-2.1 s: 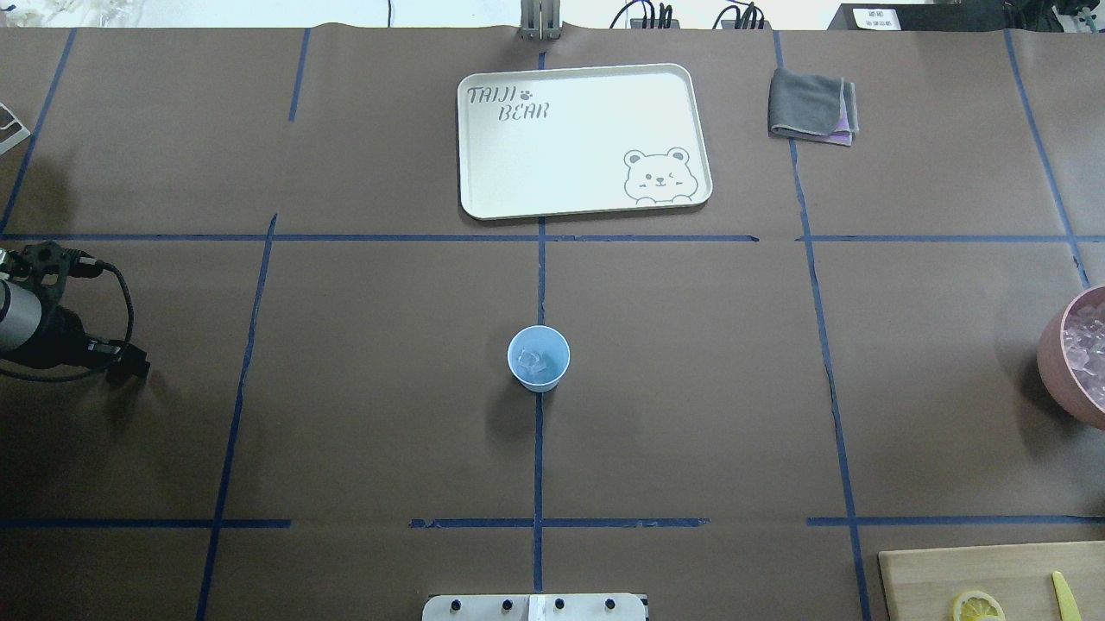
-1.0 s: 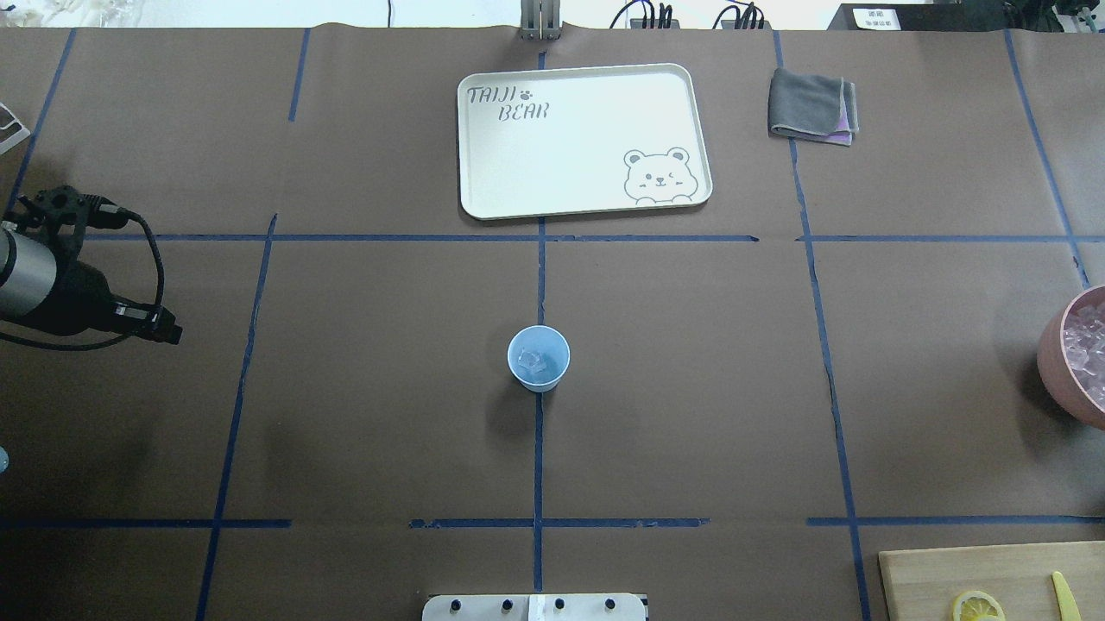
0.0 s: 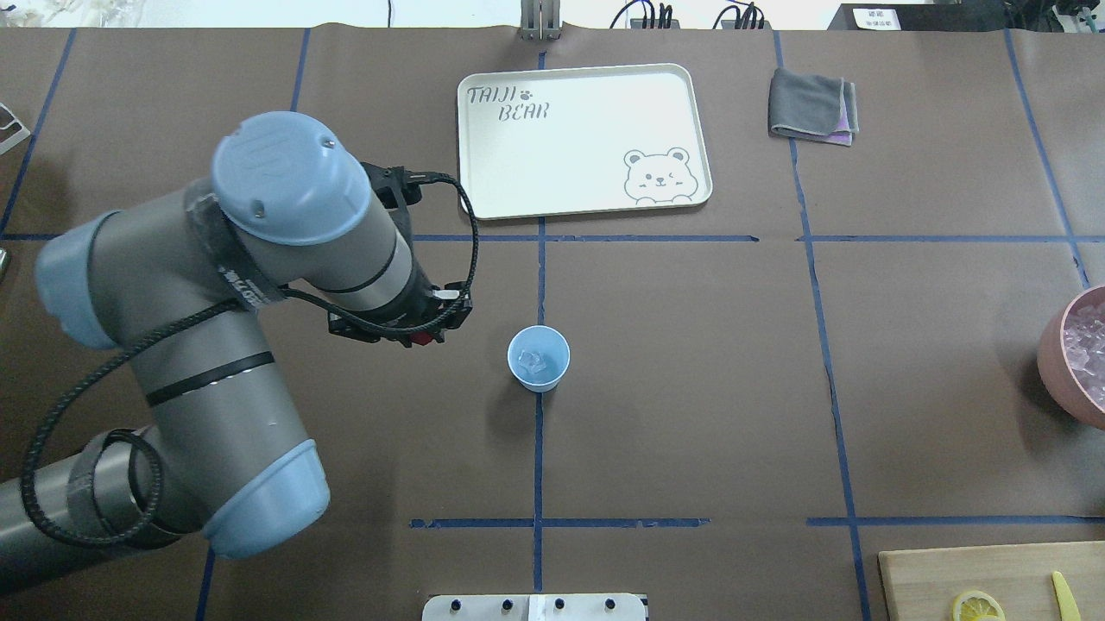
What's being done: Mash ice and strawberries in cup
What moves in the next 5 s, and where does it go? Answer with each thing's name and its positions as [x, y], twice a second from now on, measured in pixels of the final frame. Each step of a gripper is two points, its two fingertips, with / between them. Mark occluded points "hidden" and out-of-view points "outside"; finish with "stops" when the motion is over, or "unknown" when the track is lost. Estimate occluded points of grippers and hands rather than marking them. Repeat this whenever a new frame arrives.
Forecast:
red strawberry: [420, 335] hidden hidden [549, 366] stops
robot's left gripper: [413, 343]/[439, 338] [505, 348]/[530, 343] [521, 349]/[545, 343] [502, 352]/[563, 338] [440, 350]/[513, 342] [277, 288]/[351, 289] [78, 212]/[154, 224] outside/[39, 229] outside/[11, 273] outside outside

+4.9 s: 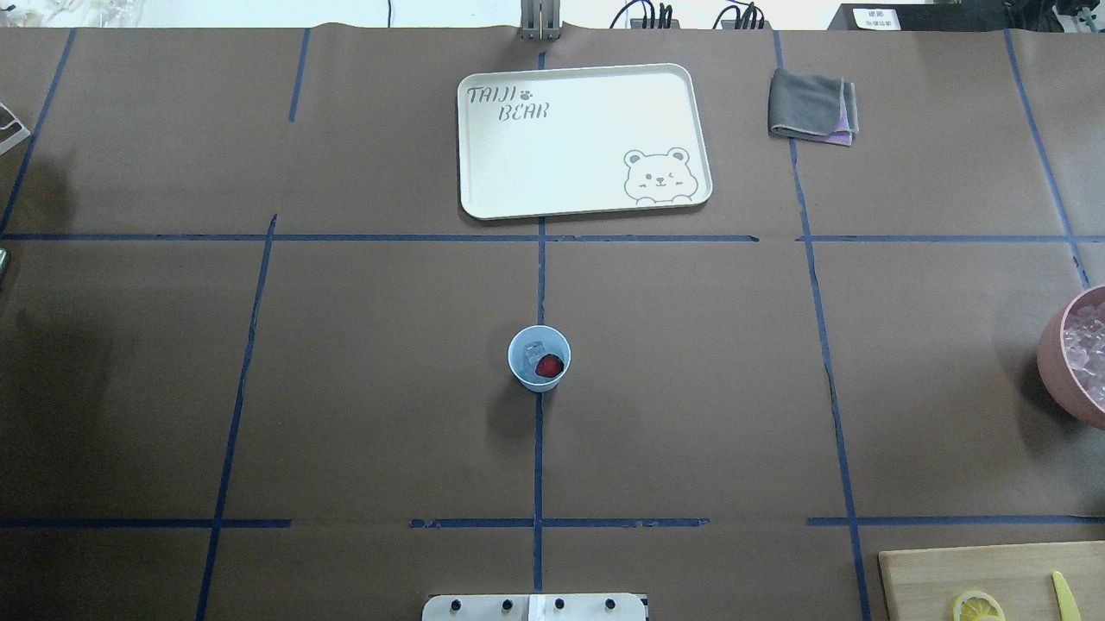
steel muddler with black tip: [2, 264] [2, 264] [2, 264] [2, 264] [2, 261] [7, 246] [27, 208] [72, 165] [225, 137] [409, 190] [510, 263]
robot's left gripper: outside outside outside outside outside outside [14, 199]/[27, 205] [75, 137]/[84, 150] [241, 112]/[246, 129] [415, 146]/[419, 168] [542, 279]/[548, 304]

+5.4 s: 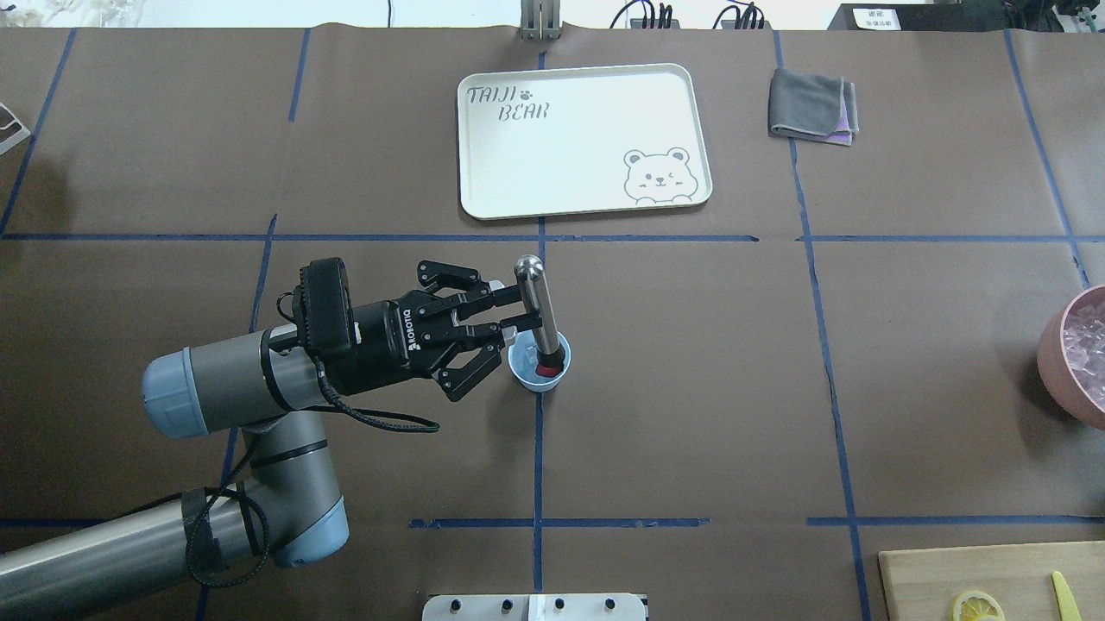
steel muddler with black tip: [540, 312] [527, 301] [524, 306] [525, 318] [526, 323] [527, 321] [526, 303] [517, 267] [494, 262] [419, 256] [295, 222]
robot's left gripper: [536, 292]/[543, 316] [521, 280]/[529, 302] [514, 284]/[523, 305] [521, 303]/[529, 324] [521, 308]/[529, 327] [523, 305]/[532, 325] [522, 286]/[530, 306] [515, 245]/[524, 265] [506, 237]/[516, 257] [443, 242]/[454, 261] [309, 194]/[321, 209]

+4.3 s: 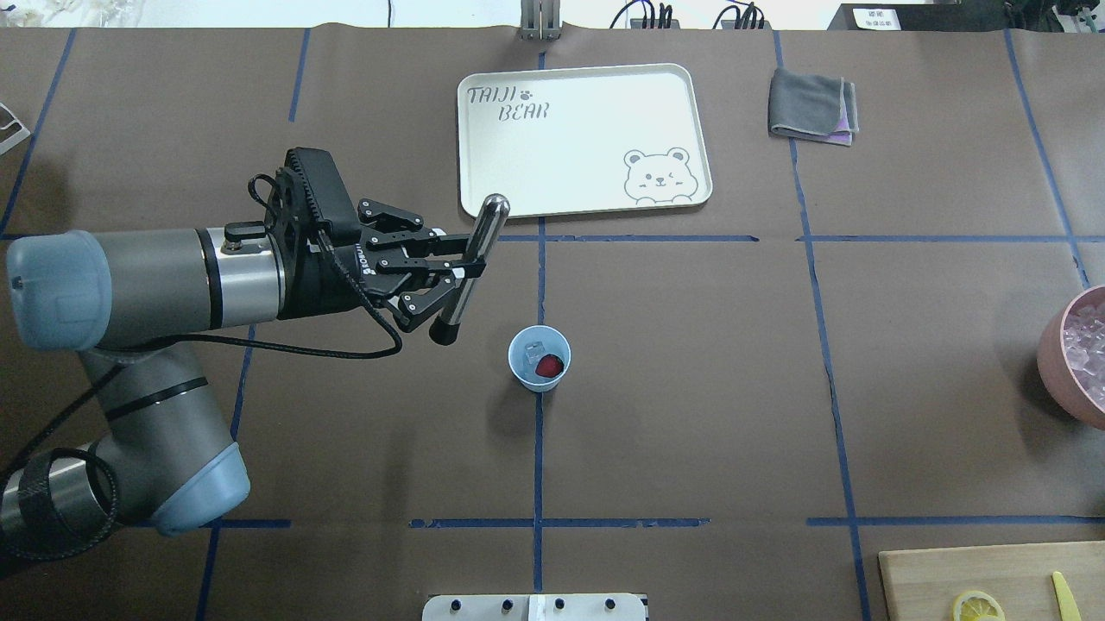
steel muddler with black tip: [470, 269] [345, 236] [204, 201] [52, 216] hidden hidden hidden hidden hidden hidden [3, 317]
robot's left gripper: [472, 246]/[483, 265] [372, 216]/[384, 232] [215, 173]/[228, 188] [56, 190]/[71, 204] outside outside outside outside outside outside outside

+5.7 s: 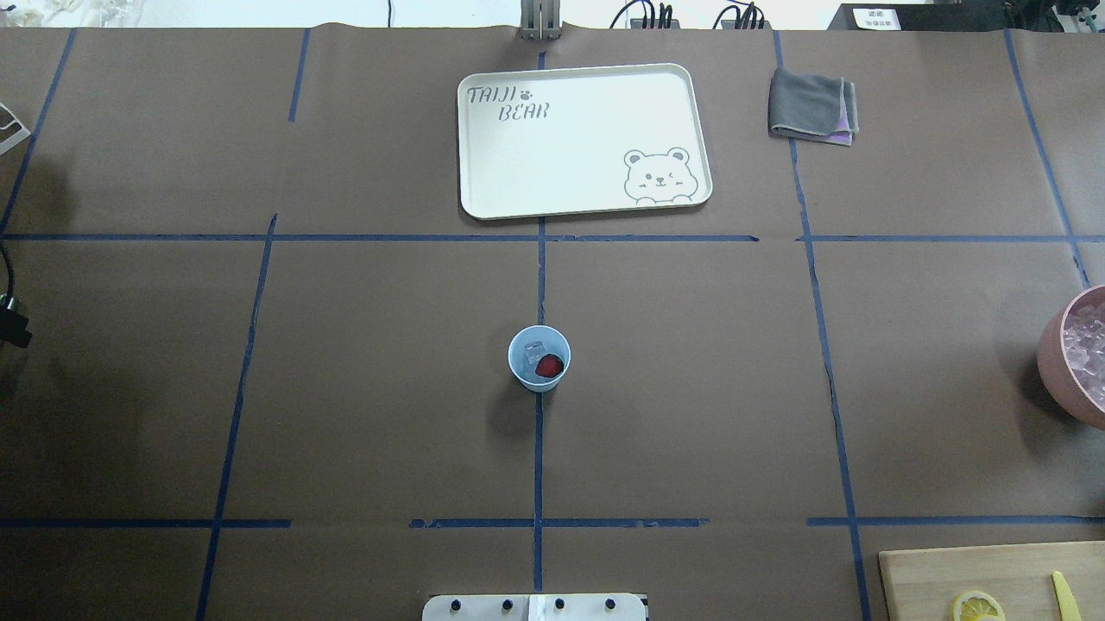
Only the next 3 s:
robot's left gripper: outside/[18, 349] outside/[29, 341] outside outside outside stops

